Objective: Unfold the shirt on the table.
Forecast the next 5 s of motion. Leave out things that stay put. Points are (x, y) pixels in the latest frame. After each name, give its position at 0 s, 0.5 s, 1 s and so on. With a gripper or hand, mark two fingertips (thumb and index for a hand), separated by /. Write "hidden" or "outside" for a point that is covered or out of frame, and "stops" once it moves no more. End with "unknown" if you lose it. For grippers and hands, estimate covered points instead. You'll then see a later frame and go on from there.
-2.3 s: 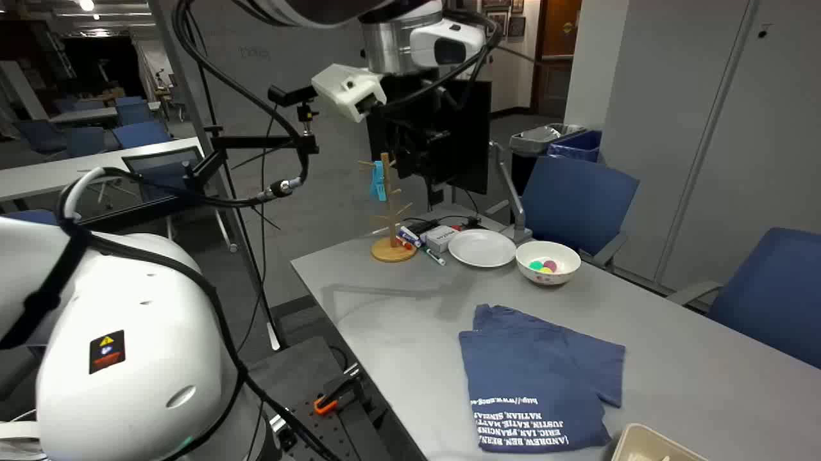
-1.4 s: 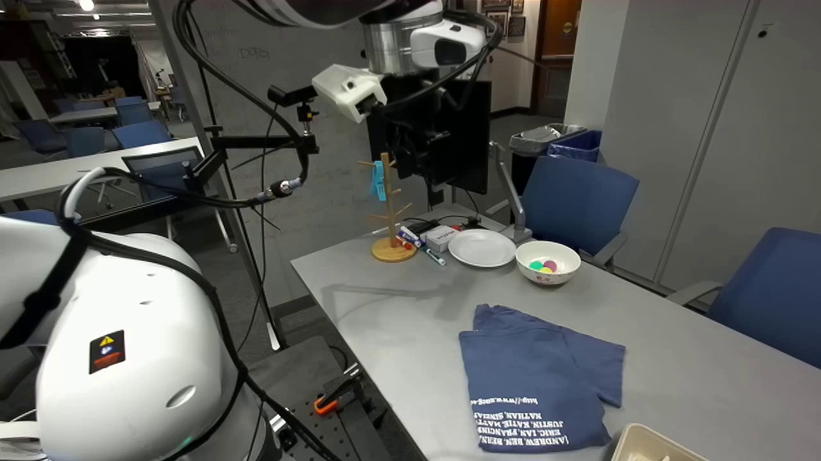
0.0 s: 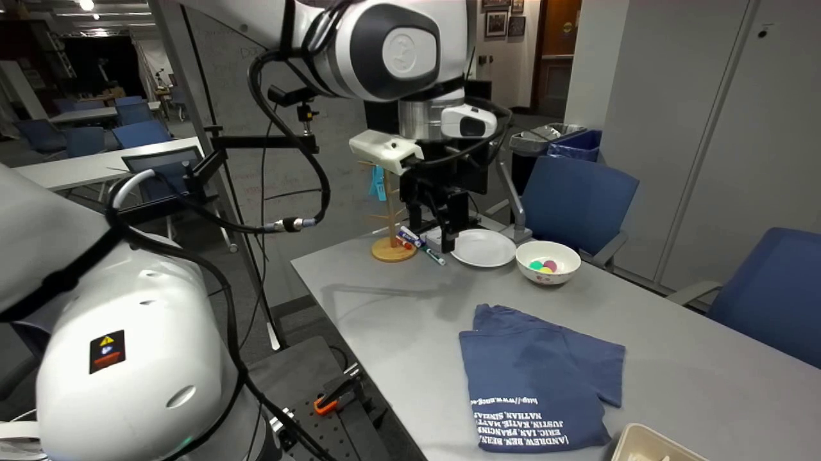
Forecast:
human hand: outside outside outside (33, 282)/(53, 301) (49, 279)/(65, 294) (59, 277)/(73, 289) outside outside outside outside outside
gripper: (449, 251)/(419, 231) (460, 279)/(427, 262) (461, 280)/(427, 264) (459, 310)/(424, 293) (466, 331)/(431, 317) (476, 336)/(443, 323) (490, 339)/(460, 327) (489, 341)/(463, 328) (496, 344)/(474, 332) (495, 345)/(486, 340) (489, 334)/(487, 334)

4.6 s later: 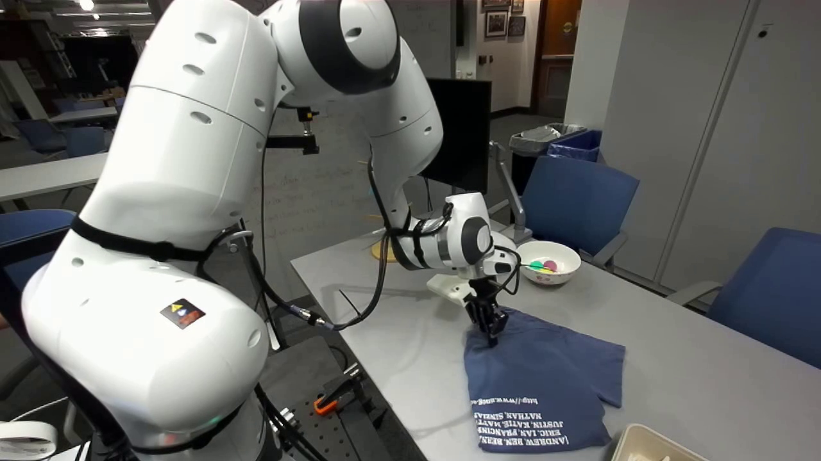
blue printed T-shirt: (538, 380) (540, 378) (544, 377) (559, 381) (556, 386) (553, 391) stops
gripper: (494, 344)/(487, 340) (490, 330)/(489, 329) (542, 300)/(540, 300) (607, 317)/(604, 317) (612, 363)/(608, 363) (619, 355)/(597, 358) (587, 314)/(546, 320) (551, 311)/(515, 302) (529, 319)/(496, 301) (521, 335)/(496, 308) (525, 357)/(503, 327)

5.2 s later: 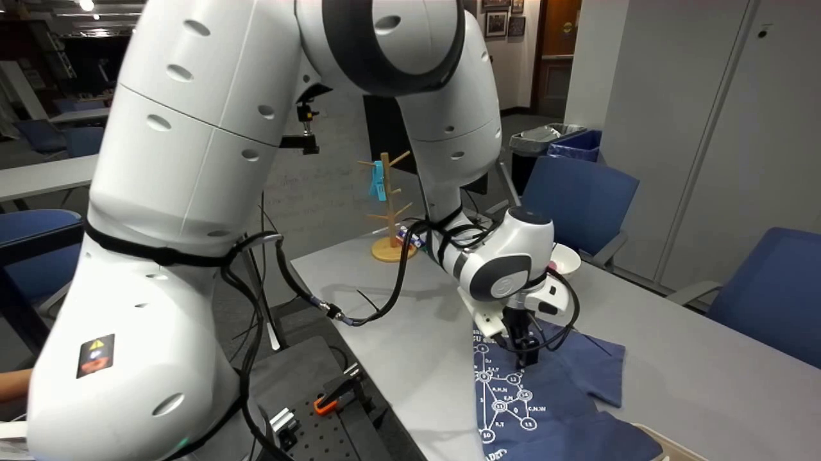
blue printed T-shirt: (552, 393) (531, 388) (510, 382) (488, 374) (467, 364) (458, 360) stops
human hand: outside outside (58, 298)/(76, 293) (53, 288)/(76, 281) (44, 272)/(76, 260) (35, 279)/(67, 271) (25, 302)/(53, 302) (15, 325)/(38, 333) (11, 333)/(33, 343) stops
gripper: (520, 366)/(500, 336) (512, 376)/(494, 345) (479, 363)/(462, 334) (436, 344)/(419, 318) (415, 339)/(395, 314) (417, 328)/(393, 305) (454, 338)/(422, 318) (477, 363)/(438, 349) (489, 378)/(450, 367) (486, 392)/(448, 383) (481, 391)/(444, 386)

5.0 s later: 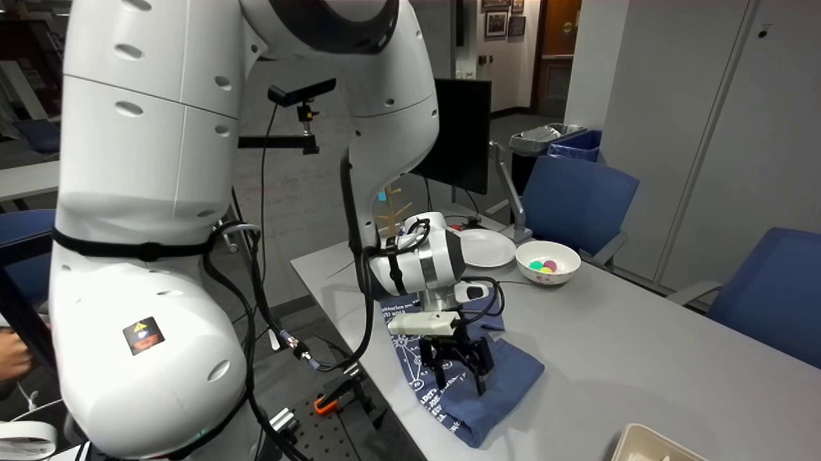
blue printed T-shirt: (458, 360) (458, 360) (458, 360) (460, 364) (464, 372) stops
human hand: (9, 332)/(31, 342) (9, 333)/(32, 344) (10, 333)/(33, 343) outside outside outside (13, 336)/(28, 345) (22, 346)/(37, 356) (31, 357)/(45, 367) (31, 366)/(47, 375) (21, 373)/(42, 379)
gripper: (481, 391)/(444, 386) (488, 391)/(456, 392) (482, 396)/(472, 397) (511, 398)/(509, 398) (506, 435)/(504, 434) (494, 445)/(475, 435) (489, 396)/(459, 380) (485, 400)/(453, 385) (497, 411)/(461, 398) (517, 414)/(480, 403) (528, 425)/(490, 415)

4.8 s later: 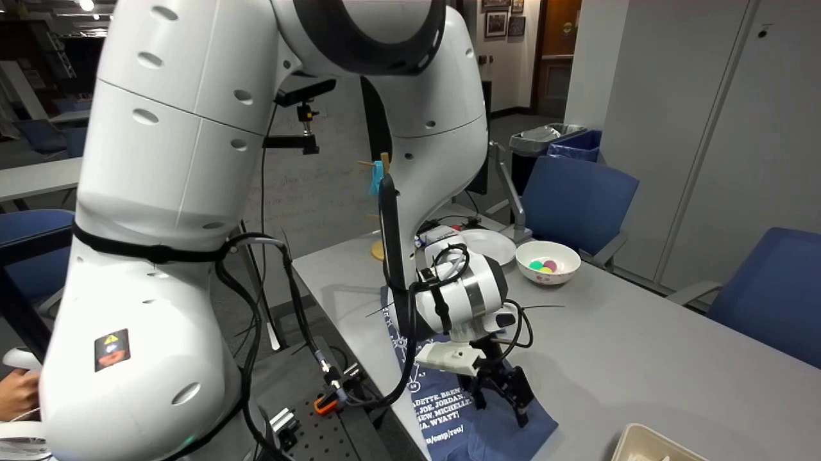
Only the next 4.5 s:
human hand: (24, 370)/(42, 379) (19, 379)/(41, 383) (28, 390)/(41, 401) (34, 378)/(40, 395) outside outside outside outside outside outside
gripper: (522, 422)/(485, 411) (545, 432)/(504, 425) (585, 441)/(540, 449) (618, 427)/(575, 454) (596, 393)/(556, 416) (542, 328)/(503, 333) (505, 268)/(471, 261) (480, 191)/(451, 180) (464, 170)/(435, 161) (431, 168)/(405, 160)

